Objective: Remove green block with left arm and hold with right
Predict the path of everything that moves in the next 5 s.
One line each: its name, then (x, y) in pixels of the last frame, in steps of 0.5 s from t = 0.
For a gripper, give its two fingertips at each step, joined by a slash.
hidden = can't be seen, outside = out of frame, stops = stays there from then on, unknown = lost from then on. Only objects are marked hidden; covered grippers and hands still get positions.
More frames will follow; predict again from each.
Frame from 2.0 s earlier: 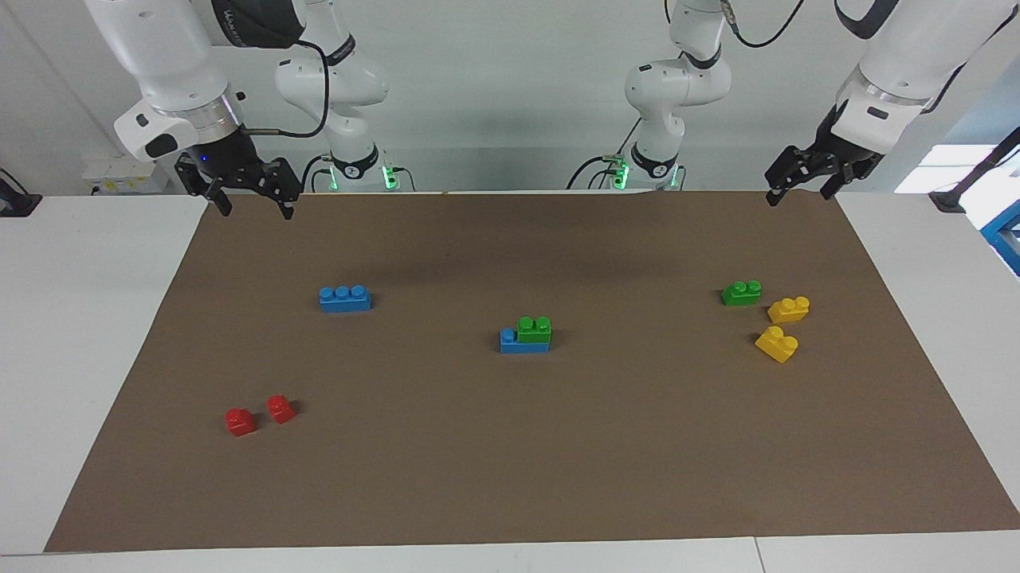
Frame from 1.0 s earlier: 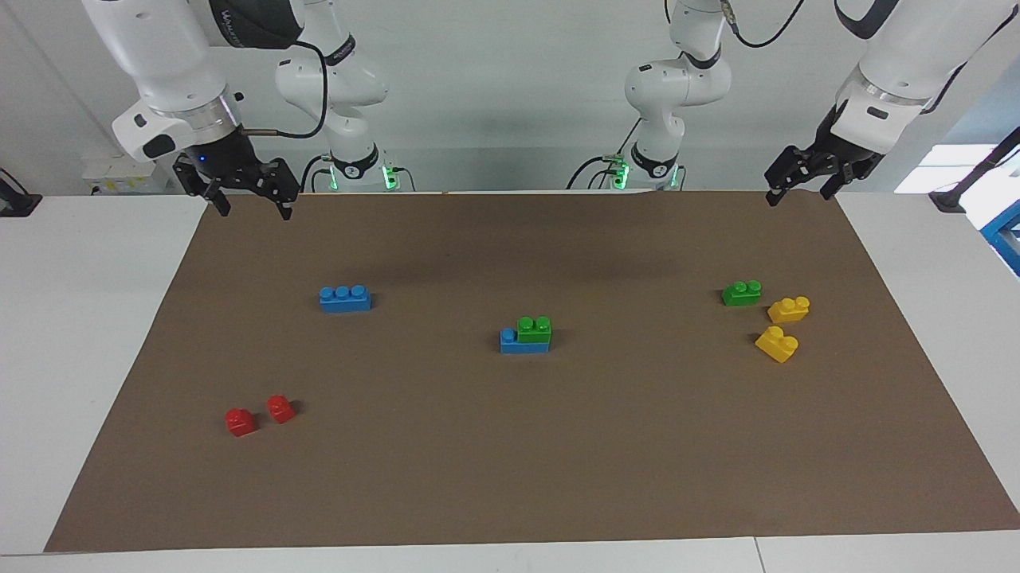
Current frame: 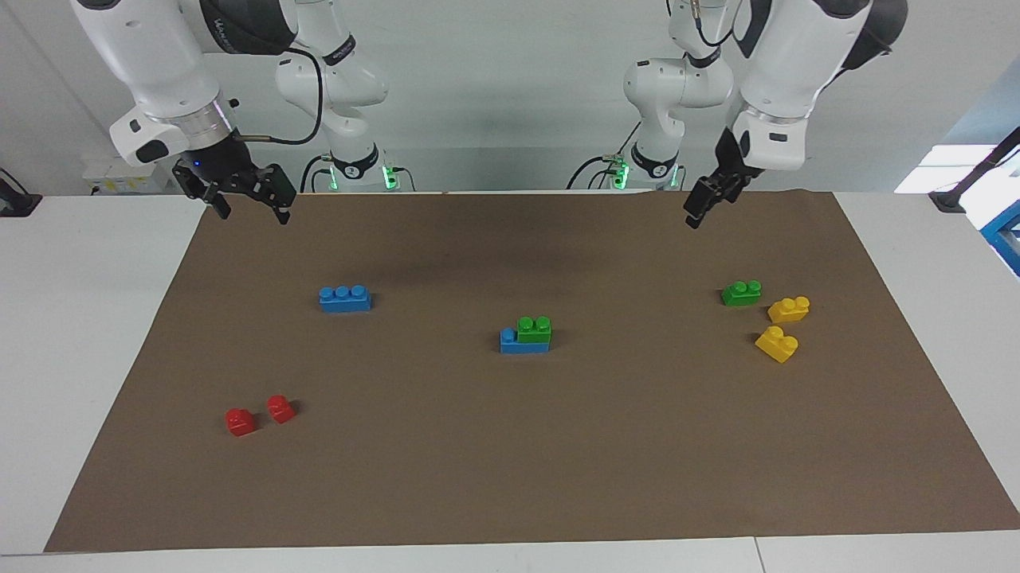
robot's left gripper: (644, 227)/(668, 198) (601, 236)/(608, 204) (568, 265)/(568, 231) (557, 306)/(550, 269) (553, 343)/(544, 304) (552, 349)/(542, 311) stops
robot's right gripper: (255, 210)/(298, 225) (350, 227)/(363, 260) (437, 277)/(435, 316) (472, 289)/(469, 329) (488, 299)/(487, 337) (491, 310)/(489, 348) (501, 322)/(500, 360) (505, 327)/(504, 364) (518, 329)/(518, 362) (520, 334)/(520, 360) (515, 338)/(515, 364)

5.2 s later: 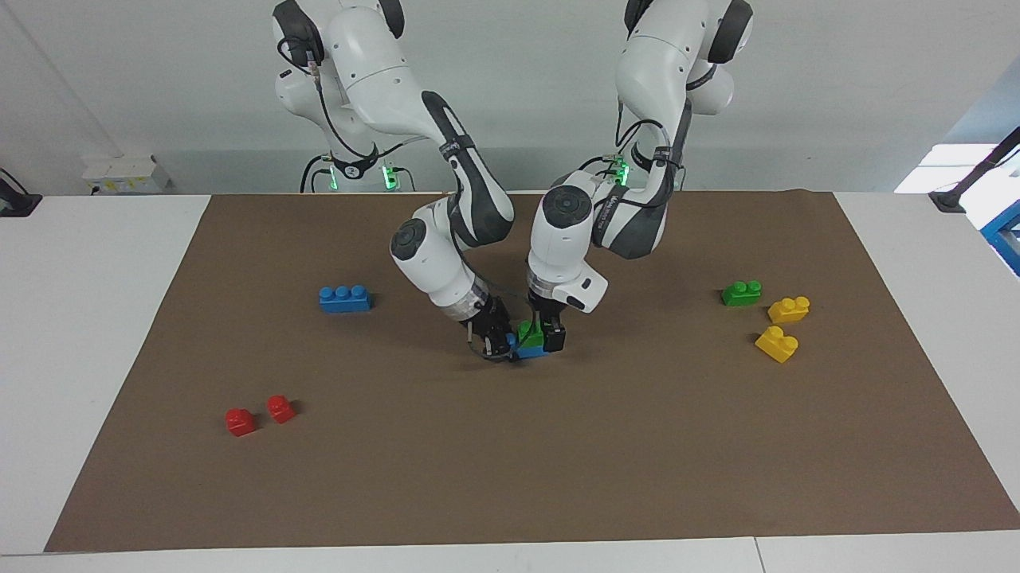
green block: (532, 333) (531, 336) (531, 336) (532, 334) (557, 319) (630, 295) (698, 304) (725, 315) (720, 327) (719, 335) (721, 338)
long blue block: (524, 345) (523, 349) (524, 349) (525, 349) (519, 349) (476, 346) (395, 342) (358, 339) (347, 341) (338, 346) (335, 350)
robot's left gripper: (549, 350)/(538, 313) (549, 350)/(537, 313) (543, 350)/(533, 322) (543, 348)/(539, 334) (569, 315)/(563, 301) (654, 311)/(650, 296) (723, 322)/(726, 308) (734, 332)/(738, 320) (727, 348)/(732, 336) stops
robot's right gripper: (516, 344)/(515, 360) (514, 347)/(514, 360) (514, 347)/(513, 360) (515, 347)/(514, 361) (514, 349)/(514, 363) (458, 345)/(459, 359) (379, 345)/(380, 359) (347, 344)/(349, 357) (338, 344)/(340, 357) (330, 348)/(331, 361) (329, 350)/(327, 364)

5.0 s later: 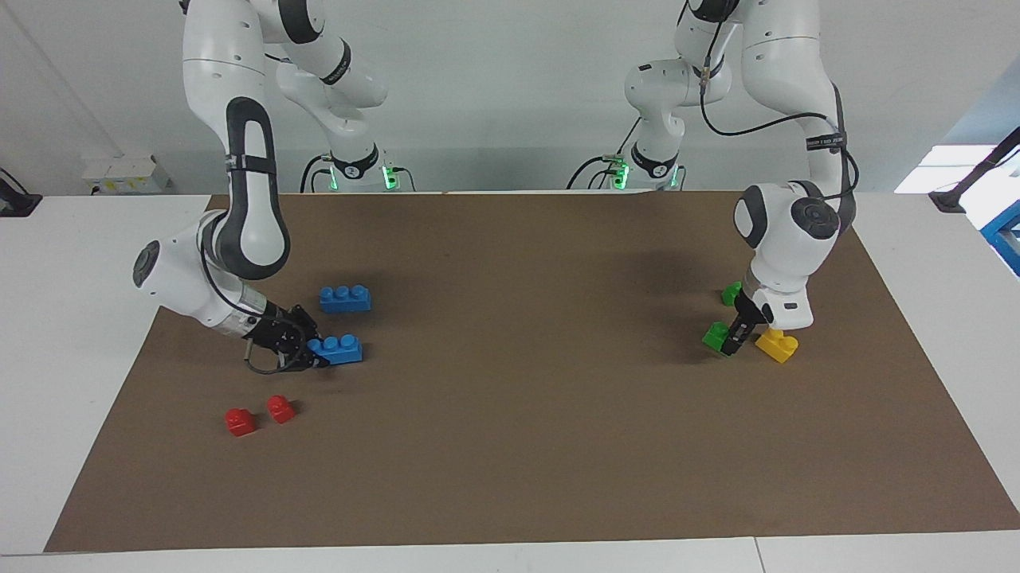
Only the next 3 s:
robot's left gripper: (729, 352)/(737, 338) (741, 354)/(756, 325) (764, 326)/(791, 301) (770, 278)/(811, 261) (777, 227)/(826, 216) (776, 201)/(825, 192) (770, 195)/(820, 188)
robot's right gripper: (329, 350)/(327, 364) (327, 340)/(324, 372) (315, 298)/(312, 338) (276, 250)/(291, 280) (225, 205)/(272, 216) (199, 199)/(255, 205) (196, 199)/(253, 205)

